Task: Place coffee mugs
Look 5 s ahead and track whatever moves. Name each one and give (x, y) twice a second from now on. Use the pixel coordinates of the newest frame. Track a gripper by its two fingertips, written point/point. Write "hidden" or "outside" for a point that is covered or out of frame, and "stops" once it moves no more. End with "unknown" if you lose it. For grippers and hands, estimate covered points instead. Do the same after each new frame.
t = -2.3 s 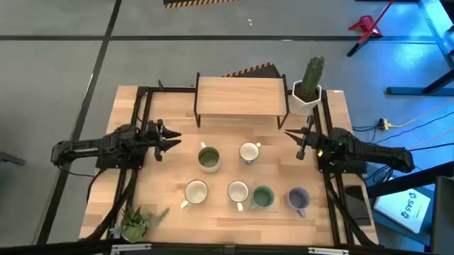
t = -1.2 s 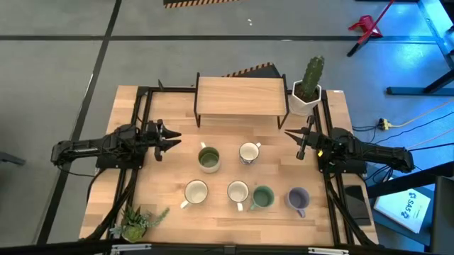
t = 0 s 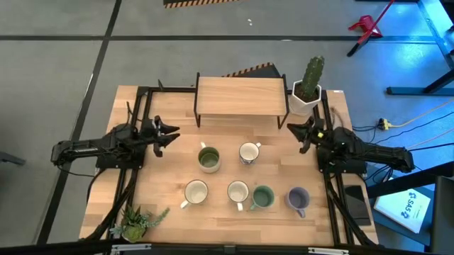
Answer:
white mug with blue pattern: (249, 153) (249, 153) (249, 153) (249, 153) (249, 153) (249, 153) hidden (247, 102) (253, 90) (252, 94) (252, 95)
robot's left gripper: (180, 128)/(180, 134) (134, 93)/(131, 98) (122, 82)/(119, 90) (174, 125)/(174, 132) (174, 132)/(174, 139) (175, 131)/(176, 138) (175, 127)/(176, 134) stops
robot's right gripper: (288, 124)/(288, 123) (313, 95)/(314, 93) (290, 84)/(292, 81) (264, 125)/(263, 109) (256, 162)/(249, 151) (256, 160)/(252, 154) (258, 156)/(258, 155) (254, 107)/(254, 107) (258, 96)/(258, 96) (256, 101)/(256, 101) (256, 101)/(256, 100)

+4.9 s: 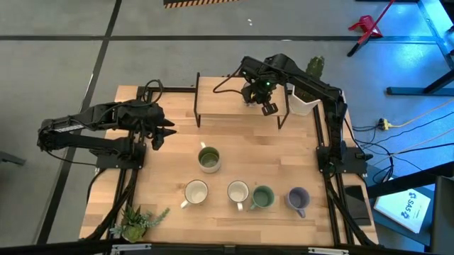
white mug with blue pattern: (252, 95) (251, 96) (249, 91) (249, 91) (249, 90) (249, 90) (239, 91) (227, 92) (224, 92) (222, 91) (219, 89)
robot's right gripper: (256, 101)/(256, 100) (256, 100)/(254, 95) (261, 89)/(260, 82) (266, 86)/(266, 79) (271, 95)/(271, 90) (265, 94)/(266, 90) (252, 96)/(252, 92) (238, 93)/(239, 89) (238, 96)/(238, 92) (232, 97)/(232, 96) (224, 95)/(224, 95)

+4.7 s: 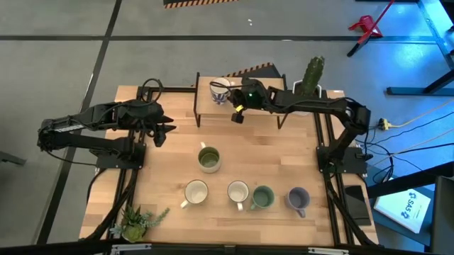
white mug with blue pattern: (221, 91) (218, 88) (217, 87) (214, 86) (214, 85) (212, 84) (210, 83) stops
robot's left gripper: (174, 121)/(176, 127) (173, 121)/(176, 127) (174, 121)/(176, 127) (173, 118)/(176, 124) (180, 112)/(184, 118) (181, 112)/(184, 118) (181, 112)/(184, 118) (181, 112)/(184, 118) (181, 112)/(184, 118) (181, 118)/(184, 124) (179, 120)/(181, 127)
robot's right gripper: (227, 98)/(227, 98) (228, 92)/(228, 92) (227, 91)/(227, 91) (226, 81)/(226, 81) (223, 86)/(223, 86) (219, 87)/(219, 87) (220, 86)/(220, 86) (216, 88)/(216, 88) (219, 80)/(219, 80) (224, 118)/(224, 118) (220, 156)/(214, 148)

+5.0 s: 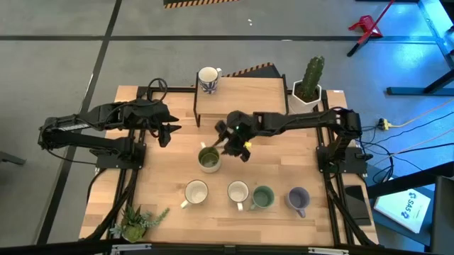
white mug with green interior: (209, 159) (209, 159) (214, 152) (221, 119) (225, 100) hidden hidden (238, 84) stops
robot's right gripper: (220, 156)/(214, 148) (220, 164)/(213, 159) (223, 158)/(221, 157) (227, 147)/(227, 147) (247, 95)/(247, 95) (250, 95)/(250, 95) (251, 95)/(250, 94) (249, 93)/(244, 88) (247, 85)/(242, 78) (238, 95)/(234, 89) (233, 93)/(233, 93)

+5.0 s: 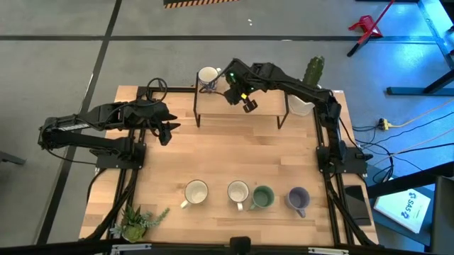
white mug with blue pattern: (238, 193) (238, 193) (238, 193) (238, 193) hidden hidden hidden hidden hidden (263, 81) (265, 82)
robot's left gripper: (178, 118)/(180, 124) (178, 118)/(180, 124) (178, 121)/(180, 127) (178, 123)/(179, 130) (178, 129)/(179, 136) (178, 126)/(179, 133) (177, 126)/(179, 132) (177, 126)/(179, 132) (177, 125)/(179, 132) (176, 120)/(179, 127) (176, 120)/(179, 126)
robot's right gripper: (233, 93)/(233, 93) (234, 93)/(234, 93) (246, 152)/(242, 149) (245, 179)/(238, 171) (249, 203)/(242, 196) (251, 199)/(245, 194) (244, 191)/(244, 191) (248, 119)/(248, 119) (264, 86)/(264, 86) (267, 90)/(267, 90) (268, 90)/(267, 88)

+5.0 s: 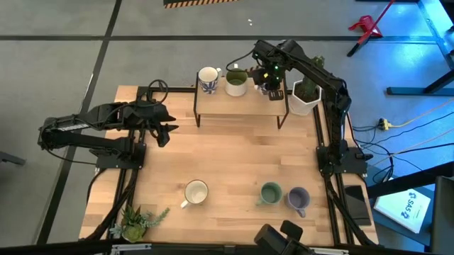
teal green mug: (270, 194) (270, 194) (270, 194) (270, 194) (270, 194) (270, 194) (270, 194) (270, 194) (270, 194) (267, 188) (263, 171)
robot's right gripper: (268, 90)/(267, 88) (269, 90)/(268, 84) (267, 74)/(267, 67) (265, 83)/(264, 77) (267, 129)/(266, 123) (273, 170)/(272, 160) (269, 187)/(269, 176) (267, 190)/(266, 179) (268, 184)/(268, 183) (264, 181)/(264, 181) (260, 151)/(260, 151)

